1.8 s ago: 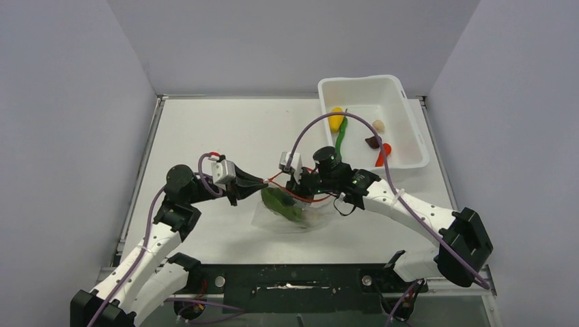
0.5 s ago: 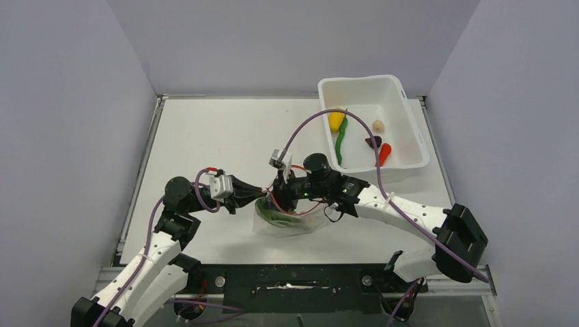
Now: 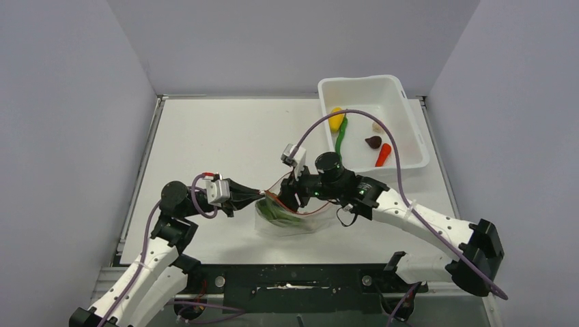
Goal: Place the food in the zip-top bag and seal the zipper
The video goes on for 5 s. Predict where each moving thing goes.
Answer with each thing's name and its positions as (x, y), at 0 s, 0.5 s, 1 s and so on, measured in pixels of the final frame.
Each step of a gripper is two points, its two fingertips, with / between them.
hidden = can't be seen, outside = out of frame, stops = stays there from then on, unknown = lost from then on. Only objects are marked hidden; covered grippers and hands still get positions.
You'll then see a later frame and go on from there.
yellow mango-shaped toy food: (336, 119) (336, 119) (336, 119) (336, 119) (336, 119) (336, 120) (336, 121) (337, 124) (343, 129) (356, 129) (349, 131)
robot's right gripper: (272, 202)/(278, 191) (291, 164)/(310, 149) (330, 126)/(351, 122) (347, 110)/(362, 114) (336, 113)/(348, 117) (332, 109)/(346, 113) (332, 112)/(344, 115) (333, 113)/(343, 115) (339, 122)/(349, 122) (353, 118)/(364, 118) (346, 119)/(359, 117)

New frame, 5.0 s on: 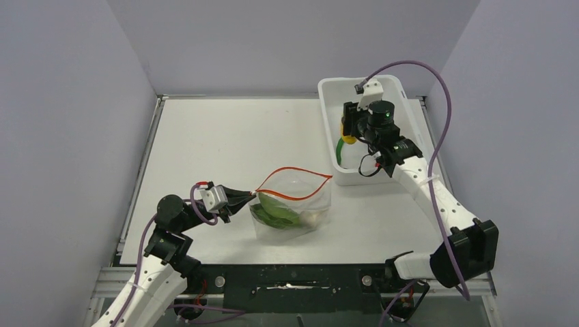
yellow mango-shaped toy food: (348, 131) (328, 143) (307, 160) (296, 179) (285, 193) (276, 204) (280, 208) (291, 203) stops
robot's right gripper: (345, 119)/(358, 117) (326, 139)/(337, 131) (304, 163)/(310, 149) (293, 180)/(295, 166) (281, 200)/(280, 187) (270, 208)/(268, 196) (273, 214)/(270, 197) (281, 202)/(282, 172) (290, 166)/(306, 139) (329, 130)/(344, 121) (365, 123)/(376, 122)

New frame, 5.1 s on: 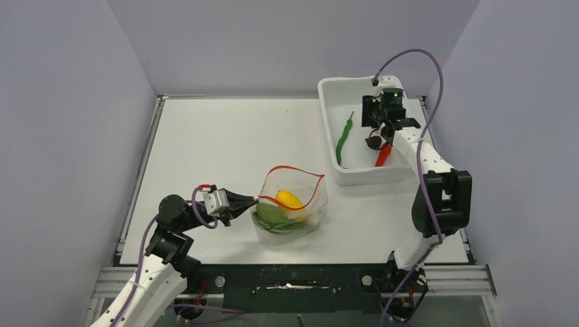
yellow mango-shaped toy food: (291, 205) (291, 205) (291, 205) (291, 205) (291, 205) (291, 205) (294, 203) (299, 203) (301, 206) (306, 208) (306, 206)
long green chili pepper: (343, 139) (343, 139) (343, 139) (343, 140) (345, 141) (349, 139) (351, 133) (341, 131) (317, 143) (299, 144) (300, 141)
robot's right gripper: (364, 117)/(375, 117) (351, 119)/(362, 121) (343, 119)/(354, 121) (345, 120)/(350, 121) (346, 123)/(349, 124) (348, 115)/(352, 115) (358, 101)/(363, 101) (336, 106)/(340, 104) (310, 122)/(314, 118) (289, 126)/(292, 121) (295, 127)/(298, 121)

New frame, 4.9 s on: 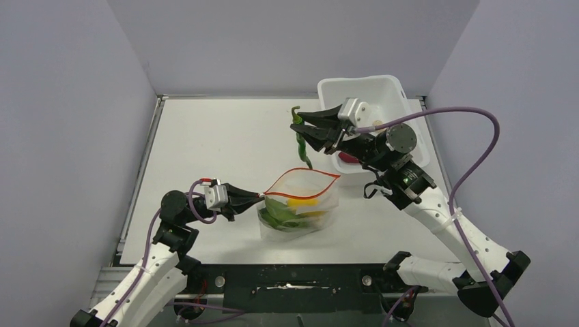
long green chili pepper: (300, 138) (298, 150) (300, 154) (300, 168) (301, 181) (300, 188) (303, 197) (305, 201) (304, 208) (303, 216) (304, 219)
robot's right gripper: (294, 125)/(297, 119) (292, 140)/(294, 134) (301, 137)/(303, 130) (294, 155)/(296, 149) (291, 169)/(293, 164) (287, 178)/(289, 173) (289, 195)/(290, 190) (290, 193)/(290, 187) (290, 202)/(290, 197) (295, 200)/(296, 190) (284, 188)/(284, 183)

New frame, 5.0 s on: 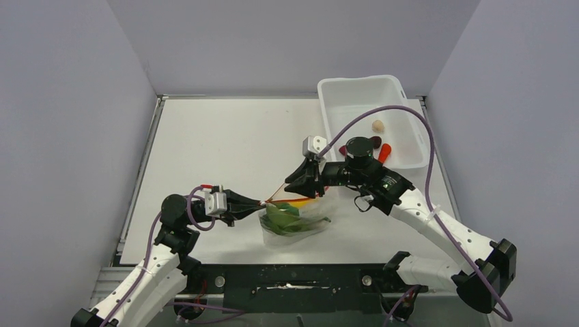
robot's right gripper: (283, 189)/(284, 184) (279, 201)/(279, 198) (280, 196)/(280, 190) (278, 205)/(278, 200) (277, 214)/(277, 211) (282, 217)/(282, 211) (295, 170)/(306, 154) (349, 129)/(367, 125) (367, 127)/(378, 126) (370, 122)/(384, 120) (370, 120)/(385, 118)

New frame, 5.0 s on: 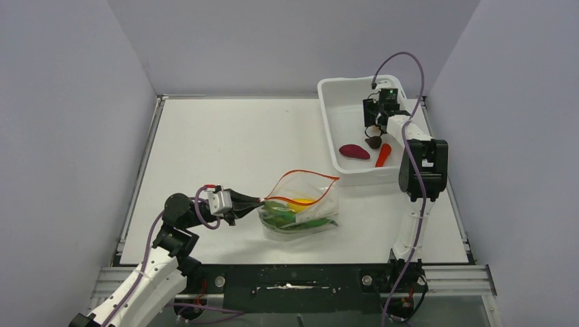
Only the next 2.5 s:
robot's right gripper: (370, 120)/(385, 118) (368, 127)/(382, 125) (370, 127)/(378, 126) (372, 119)/(380, 118) (362, 116)/(370, 114) (332, 124)/(341, 120)

